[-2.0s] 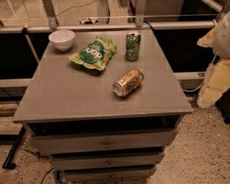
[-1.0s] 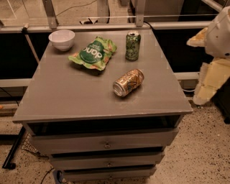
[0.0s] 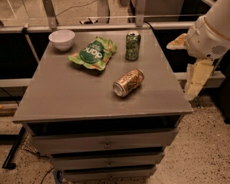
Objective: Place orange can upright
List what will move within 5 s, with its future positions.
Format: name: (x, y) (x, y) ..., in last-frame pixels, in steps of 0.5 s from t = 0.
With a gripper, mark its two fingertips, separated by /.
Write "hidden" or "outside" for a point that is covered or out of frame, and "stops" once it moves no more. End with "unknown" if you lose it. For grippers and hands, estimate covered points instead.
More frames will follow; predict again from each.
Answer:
robot gripper: (167, 47)/(188, 99) (151, 46)/(179, 95) (141, 47)/(174, 92) (134, 49)/(170, 90) (130, 53)/(169, 89) (128, 58)/(167, 90) (125, 63)/(165, 90) (122, 66)/(163, 90) (124, 70)/(157, 90) (129, 74)/(149, 88) (130, 74)/(146, 87)

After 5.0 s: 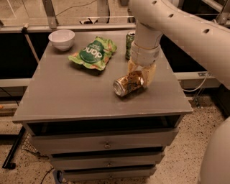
orange can: (129, 83) (130, 79) (131, 75) (135, 72) (138, 70) (144, 69) (150, 67) (151, 66) (151, 65) (152, 64) (151, 63)
robot gripper: (130, 74)/(146, 87) (131, 70)/(146, 83) (131, 66)/(147, 77) (132, 62)/(151, 71) (134, 60)/(154, 67) (138, 58)/(158, 64) (142, 54)/(160, 57) (142, 52)/(160, 55) (142, 52)/(159, 52) (142, 51)/(157, 49) (141, 50)/(155, 47)

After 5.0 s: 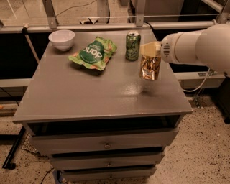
orange can: (151, 63) (150, 63) (150, 63) (150, 62) (152, 61) (148, 60) (148, 61) (147, 63) (147, 65) (147, 67) (147, 69)
robot gripper: (141, 50)/(155, 47) (139, 50)/(153, 46) (138, 51)/(153, 46) (139, 50)/(154, 44) (142, 51)/(157, 42) (137, 51)/(152, 41) (137, 52)/(151, 42) (137, 55)/(151, 44) (137, 58)/(151, 46) (137, 60)/(151, 48) (137, 62)/(150, 50)

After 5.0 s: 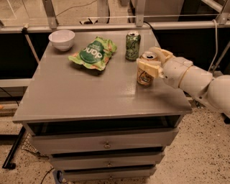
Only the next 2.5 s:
robot gripper: (137, 62)/(150, 50) (136, 61)/(149, 49) (133, 65)/(153, 48) (130, 70)/(160, 45) (130, 72)/(166, 42) (141, 71)/(180, 41)

